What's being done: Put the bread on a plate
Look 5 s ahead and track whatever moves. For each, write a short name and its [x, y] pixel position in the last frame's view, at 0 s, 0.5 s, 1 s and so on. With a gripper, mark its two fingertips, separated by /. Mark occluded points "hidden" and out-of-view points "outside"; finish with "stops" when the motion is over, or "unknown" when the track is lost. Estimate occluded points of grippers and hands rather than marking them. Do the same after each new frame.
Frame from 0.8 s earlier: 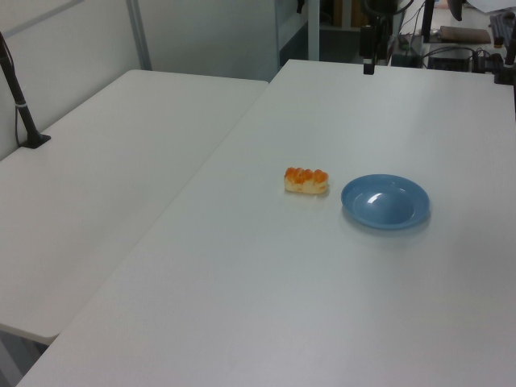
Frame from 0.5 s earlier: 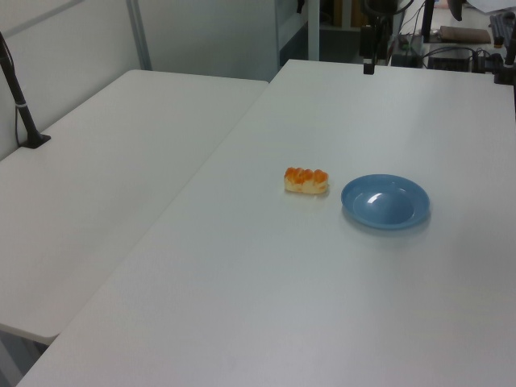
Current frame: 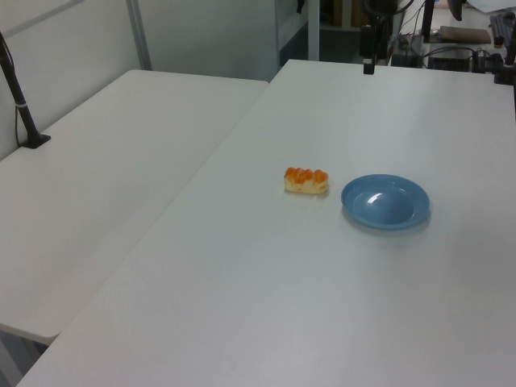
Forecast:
bread roll with orange top: [306, 181] [306, 181] [306, 181] [306, 181] [306, 181] [305, 179] [321, 165] [359, 168] [383, 185] [382, 197] [381, 198]
gripper: [382, 60]/[369, 74] [374, 63]/[361, 77] [352, 93]/[341, 108] [322, 142]/[315, 161] [310, 163]/[302, 182] [308, 175]/[303, 187] [307, 159]/[301, 170] [364, 154]/[358, 166] [384, 182]/[380, 195] [382, 191]/[377, 207] [377, 166]/[369, 188]

